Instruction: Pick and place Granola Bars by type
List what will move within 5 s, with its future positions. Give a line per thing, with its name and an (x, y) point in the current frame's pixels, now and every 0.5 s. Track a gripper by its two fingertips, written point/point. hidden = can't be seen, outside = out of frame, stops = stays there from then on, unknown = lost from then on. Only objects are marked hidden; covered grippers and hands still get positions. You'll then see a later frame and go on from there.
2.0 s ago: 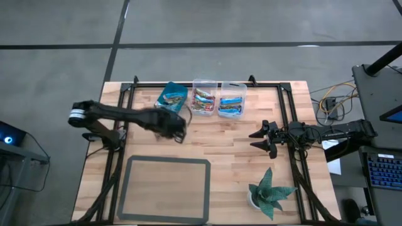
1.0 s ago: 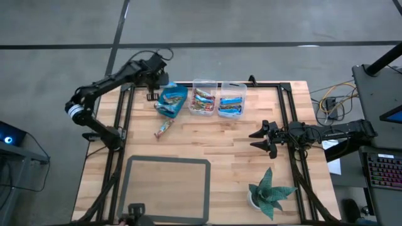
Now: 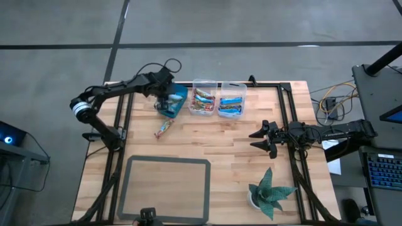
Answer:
red and brown granola bar: (165, 128) (165, 128) (165, 128) (165, 128) (165, 128) (165, 128) (165, 128) (165, 128) (167, 130) (170, 133) (171, 134)
robot's left gripper: (168, 92)/(168, 94) (166, 74)/(168, 79) (158, 74)/(165, 83) (158, 101)/(167, 110) (157, 113)/(165, 121) (161, 121)/(169, 129) (164, 124)/(172, 132) (162, 128)/(168, 134) (166, 131)/(168, 134) (174, 129)/(174, 129) (173, 130)/(173, 130)

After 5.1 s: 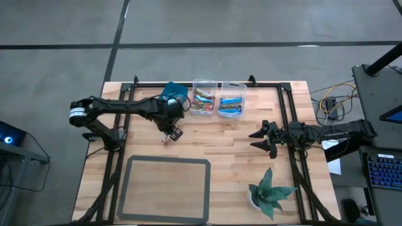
red and brown granola bar: (171, 134) (171, 134) (171, 134) (171, 134) (171, 132) (175, 125) hidden (194, 85) (198, 87) (202, 88) (205, 90)
robot's left gripper: (173, 131)/(173, 131) (171, 131)/(175, 134) (172, 131)/(177, 135) (172, 134)/(177, 137) (174, 134)/(174, 135) (180, 126)/(180, 126) (180, 108)/(180, 108) (188, 86)/(188, 87) (196, 80)/(195, 80) (201, 85)/(201, 85) (204, 89)/(204, 89)

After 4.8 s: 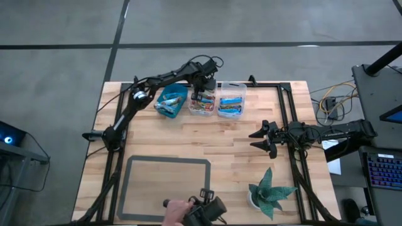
robot's left gripper: (203, 87)/(203, 88) (206, 87)/(206, 88) (204, 81)/(204, 88) (196, 66)/(200, 77) (181, 106)/(183, 117) (168, 126)/(168, 139) (165, 137)/(163, 148) (162, 137)/(160, 148) (158, 129)/(157, 141) stops

